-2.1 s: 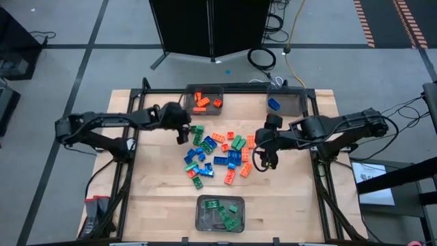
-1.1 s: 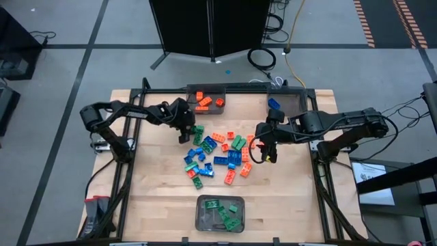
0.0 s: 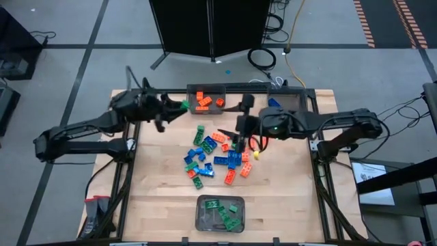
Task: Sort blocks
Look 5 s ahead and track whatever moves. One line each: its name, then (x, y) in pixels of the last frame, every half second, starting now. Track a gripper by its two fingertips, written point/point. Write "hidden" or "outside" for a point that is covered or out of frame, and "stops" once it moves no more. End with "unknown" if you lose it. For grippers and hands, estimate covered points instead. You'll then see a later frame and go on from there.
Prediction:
small green brick: (185, 105) (187, 107) (196, 112) (204, 115) (206, 117) (206, 115) (225, 142) (225, 195) (223, 214) (231, 210) (234, 206)
robot's left gripper: (187, 105)/(187, 109) (189, 110)/(187, 114) (199, 114)/(197, 117) (208, 115)/(206, 119) (209, 118)/(207, 122) (210, 116)/(208, 120) (204, 118)/(200, 127) (194, 120)/(193, 129) (191, 132)/(192, 141) (191, 123)/(196, 131) (192, 132)/(201, 136)
robot's right gripper: (217, 129)/(220, 111) (202, 121)/(208, 103) (201, 124)/(206, 105) (199, 124)/(204, 107) (200, 121)/(204, 107) (202, 116)/(204, 108) (224, 133)/(226, 125) (217, 207)/(215, 200) (217, 221)/(216, 213) (226, 206)/(226, 189) (239, 162)/(239, 143)

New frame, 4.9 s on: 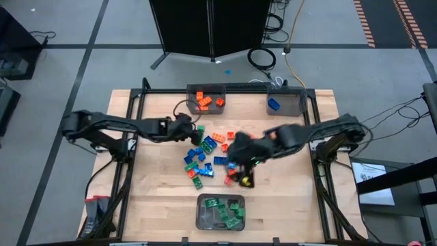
long green brick: (198, 138) (198, 138) (198, 138) hidden hidden hidden (202, 100) (206, 101) (205, 99) (208, 97) (211, 95)
robot's left gripper: (191, 130)/(201, 134) (195, 131)/(204, 134) (197, 132)/(207, 135) (197, 136)/(202, 138) (207, 123)/(210, 125) (200, 85)/(200, 89) (204, 92)/(204, 97) (209, 94)/(209, 99) (207, 93)/(207, 98) (207, 94)/(207, 99) (209, 93)/(208, 103)
robot's right gripper: (230, 174)/(230, 156) (255, 143)/(259, 125) (258, 143)/(262, 125) (259, 144)/(262, 125) (247, 130)/(253, 111) (224, 120)/(229, 99) (209, 114)/(214, 95) (204, 114)/(208, 96) (204, 110)/(208, 95) (204, 108)/(205, 101) (204, 107)/(206, 100)

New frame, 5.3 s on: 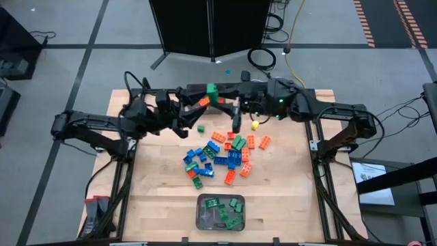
long green brick: (212, 94) (225, 166) (225, 193) (221, 210) (216, 212) stops
square green brick: (200, 128) (200, 128) (200, 128) (200, 128) (200, 128) (200, 128) (200, 128) (200, 127) (200, 124) (199, 113) (197, 101)
robot's left gripper: (205, 93)/(205, 106) (187, 101)/(188, 115) (188, 110)/(189, 124) (188, 115)/(189, 128) (186, 112)/(192, 125) (197, 113)/(198, 126) (200, 118)/(201, 130) (200, 124)/(200, 131) (199, 125)/(199, 128) (204, 97)/(204, 99) (195, 94)/(193, 96)
robot's right gripper: (212, 101)/(214, 94) (232, 174)/(231, 167) (229, 222)/(228, 216) (226, 217)/(226, 204) (233, 179)/(231, 166) (267, 140)/(270, 126) (272, 132)/(274, 118) (271, 127)/(274, 114) (270, 127)/(273, 114) (246, 120)/(248, 104) (209, 114)/(212, 99)

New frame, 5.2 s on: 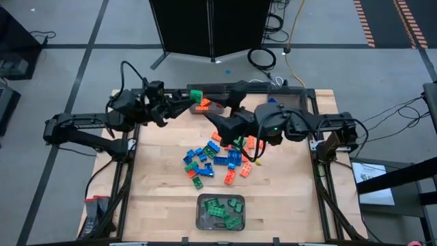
long green brick: (216, 212) (216, 212) (216, 212) (216, 212) (216, 212) (216, 212) (216, 212) (213, 214) (211, 216) (210, 219) (209, 221)
square green brick: (196, 96) (197, 99) (200, 103) (209, 104) (219, 127) (221, 186) (227, 201) (228, 205) stops
robot's left gripper: (196, 97)/(194, 99) (197, 101)/(195, 103) (202, 105)/(200, 107) (204, 105)/(202, 107) (194, 97)/(188, 105) (195, 131)/(195, 140) (188, 162)/(187, 173) (193, 176)/(190, 188) (198, 178)/(193, 189) (201, 176)/(196, 186) (202, 179)/(195, 188)
robot's right gripper: (204, 111)/(207, 97) (200, 111)/(202, 96) (199, 109)/(201, 96) (202, 104)/(203, 97) (233, 126)/(234, 118) (223, 199)/(221, 191) (227, 206)/(227, 200) (226, 212)/(224, 198) stops

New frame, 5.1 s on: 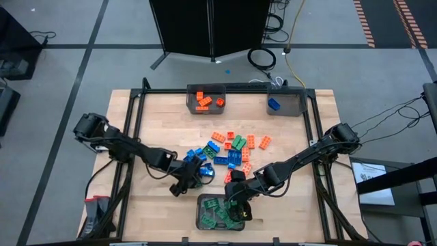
dark green rectangular brick: (197, 182) (199, 179) (201, 175) (204, 173) (205, 169) (205, 164) (206, 161) (207, 159) stops
robot's left gripper: (202, 178)/(195, 187) (200, 181)/(195, 187) (202, 173)/(200, 178) (205, 169)/(204, 175) (207, 164)/(207, 172) (206, 161)/(206, 169) (208, 156)/(208, 164) (208, 155)/(209, 162) (208, 155)/(209, 162) (208, 155)/(209, 162) (207, 151)/(209, 168)
robot's right gripper: (228, 210)/(227, 196) (228, 210)/(227, 196) (226, 211)/(224, 197) (225, 205)/(223, 189) (208, 180)/(208, 163) (212, 166)/(213, 149) (209, 170)/(209, 152) (206, 165)/(207, 147) (206, 164)/(206, 150) (208, 161)/(208, 154) (208, 161)/(209, 153)

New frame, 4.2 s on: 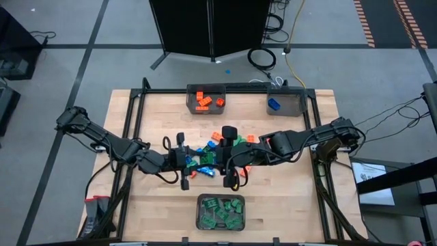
dark green rectangular brick: (207, 159) (207, 158) (209, 171) (216, 204) (219, 220) stops
small blue brick: (188, 160) (188, 160) (188, 160) (188, 160) (188, 160) (188, 160) hidden hidden hidden (192, 153) (192, 126)
robot's left gripper: (208, 155)/(209, 162) (208, 155)/(209, 163) (204, 149)/(206, 168) (194, 152)/(196, 169) (189, 155)/(191, 171) (179, 144)/(184, 158) (185, 147)/(191, 160) (185, 153)/(191, 166) (188, 159)/(190, 164) (193, 152)/(195, 157) (193, 123)/(192, 127)
robot's right gripper: (208, 163)/(208, 151) (208, 161)/(208, 154) (210, 163)/(210, 156) (225, 211)/(223, 204) (225, 221)/(221, 208) (226, 215)/(222, 202) (225, 211)/(222, 198) (225, 212)/(223, 199) (227, 211)/(225, 199) (228, 179)/(227, 168) (214, 146)/(216, 133)

